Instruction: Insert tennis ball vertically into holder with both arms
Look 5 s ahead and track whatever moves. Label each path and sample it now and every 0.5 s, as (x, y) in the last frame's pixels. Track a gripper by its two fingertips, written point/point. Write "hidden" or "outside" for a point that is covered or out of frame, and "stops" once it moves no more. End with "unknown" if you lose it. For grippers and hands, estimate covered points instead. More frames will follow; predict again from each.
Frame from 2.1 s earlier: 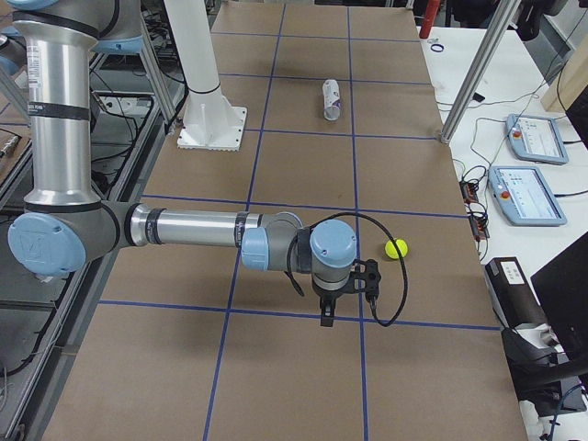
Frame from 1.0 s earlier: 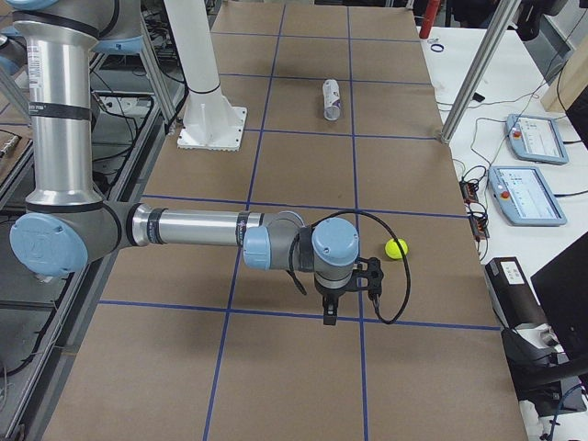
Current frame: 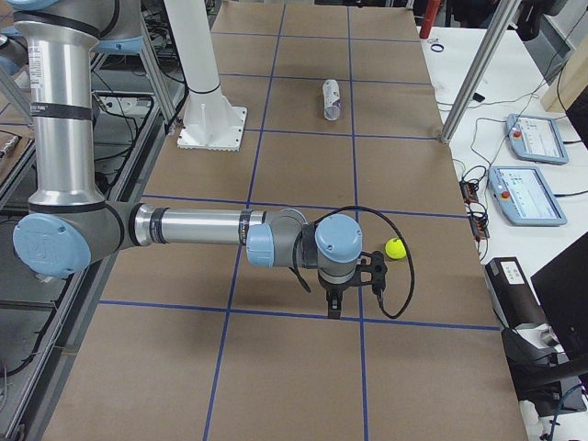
robot's left gripper: outside/(358, 8) (375, 23)/(360, 31) (369, 49)/(351, 55) (362, 67)/(343, 70) (355, 86)/(335, 88) (350, 96)/(330, 98) (349, 100)/(329, 102) (344, 105)/(324, 106) (343, 107)/(323, 108) (342, 110)/(322, 110) (342, 115)/(323, 115)

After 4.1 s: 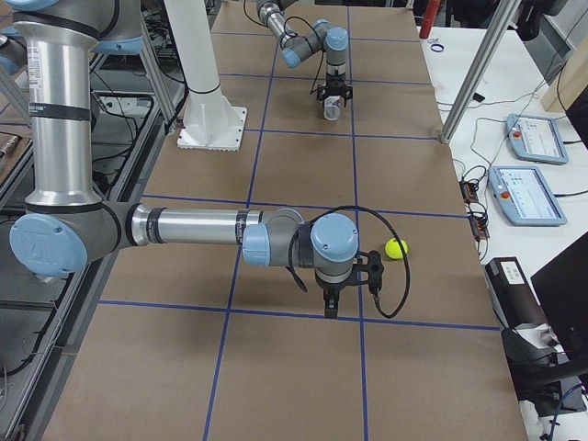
tennis ball can: (332, 99) (332, 100) (333, 100) (333, 100) (337, 97) (343, 92) (348, 87) (348, 86) (348, 86) (345, 90) (343, 93)
robot's left gripper: (342, 107)/(323, 108) (342, 111)/(322, 112) (342, 115)/(323, 115) (343, 114)/(325, 115) (346, 111)/(330, 113) (351, 101)/(334, 104) (364, 87)/(348, 94) (368, 69)/(354, 77) (363, 62)/(350, 68) (353, 64)/(342, 69) (352, 64)/(340, 71)
robot's right gripper: (332, 275)/(331, 309) (332, 273)/(331, 307) (332, 273)/(332, 307) (332, 272)/(332, 306) (332, 268)/(332, 302) (333, 263)/(333, 297) (335, 259)/(336, 293) (334, 258)/(335, 292) (335, 254)/(336, 288) stops

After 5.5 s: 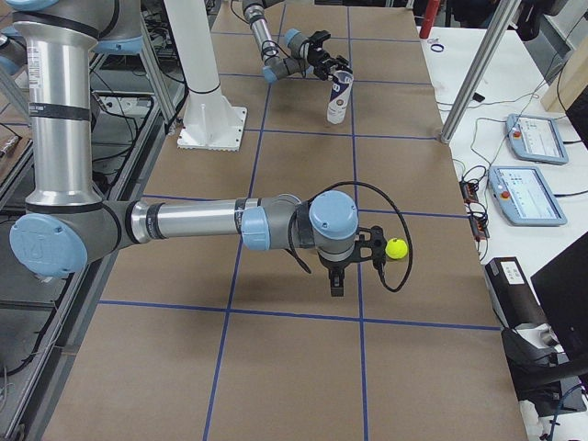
robot's left gripper: (351, 73)/(338, 81) (349, 78)/(337, 85) (349, 79)/(337, 86) (349, 80)/(337, 88) (349, 80)/(337, 88) (349, 80)/(336, 88) (349, 80)/(335, 88) (349, 77)/(334, 86) (352, 68)/(336, 76) (356, 63)/(341, 72) (357, 53)/(343, 62)
robot's right gripper: (336, 253)/(338, 287) (337, 254)/(338, 288) (338, 254)/(339, 288) (337, 254)/(339, 288) (337, 255)/(339, 289) (337, 257)/(338, 291) (337, 258)/(338, 292) (337, 259)/(338, 292) (340, 255)/(342, 289) (357, 244)/(360, 277) (352, 212)/(350, 242)

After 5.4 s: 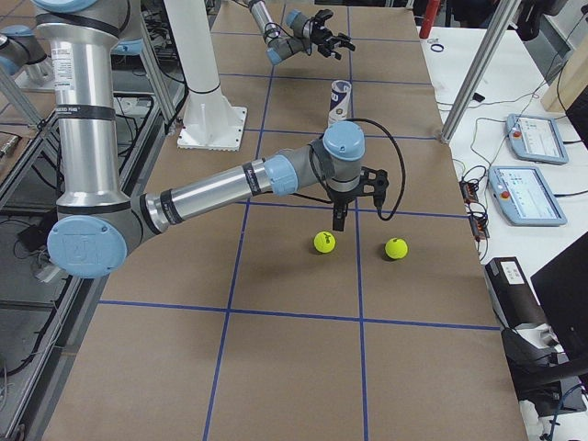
yellow tennis ball: (324, 243) (324, 243) (324, 243) (324, 243) (324, 243) (324, 243) (324, 243) (324, 243) (324, 243) (324, 243) (335, 229)
robot's left gripper: (353, 50)/(340, 58) (339, 70)/(325, 76) (331, 79)/(317, 84) stops
robot's right gripper: (343, 199)/(340, 227) (342, 198)/(338, 225) (337, 205)/(335, 231) (327, 214)/(328, 238) (328, 225)/(330, 249) (326, 225)/(330, 248) (325, 230)/(329, 252) (326, 231)/(330, 253) (325, 231)/(329, 253) (324, 231)/(328, 252) (329, 227)/(332, 243)

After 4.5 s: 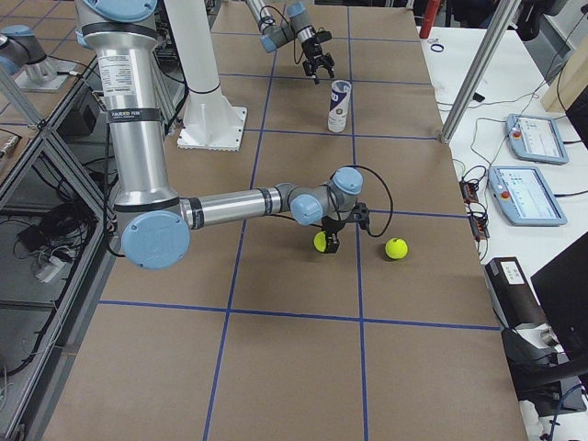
yellow tennis ball: (324, 243) (336, 228) (348, 213) (359, 197) (366, 183) (368, 176) (369, 174) stops
robot's left gripper: (331, 79)/(318, 84) (332, 78)/(318, 84) (331, 80)/(317, 86) (335, 88)/(321, 94) (337, 94)/(324, 101) (335, 103)/(323, 111) (335, 107)/(322, 115) (335, 109)/(322, 117) (336, 109)/(324, 118) stops
robot's right gripper: (324, 231)/(328, 252) (331, 226)/(333, 242) (351, 204)/(354, 221) (363, 186)/(367, 203) (368, 173)/(372, 190) (370, 167)/(375, 184) stops

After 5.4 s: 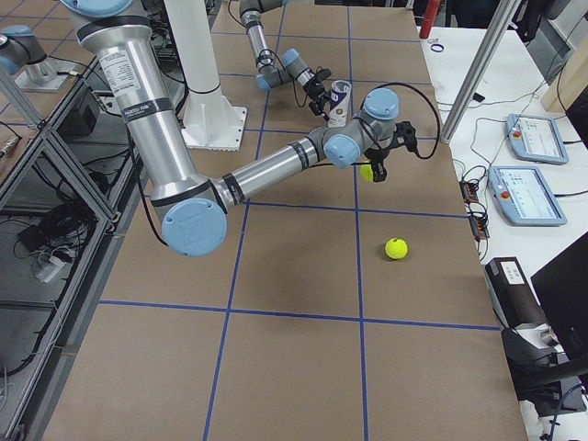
yellow tennis ball: (370, 172) (370, 170) (369, 167) (369, 151) (368, 132) (361, 111) (353, 91) (348, 79) (345, 75) stops
robot's right gripper: (371, 163)/(376, 180) (371, 161)/(376, 178) (370, 158)/(376, 174) (370, 149)/(376, 165) (369, 125)/(375, 141) (362, 93)/(366, 109) (352, 76)/(355, 91) (349, 70)/(352, 85) stops

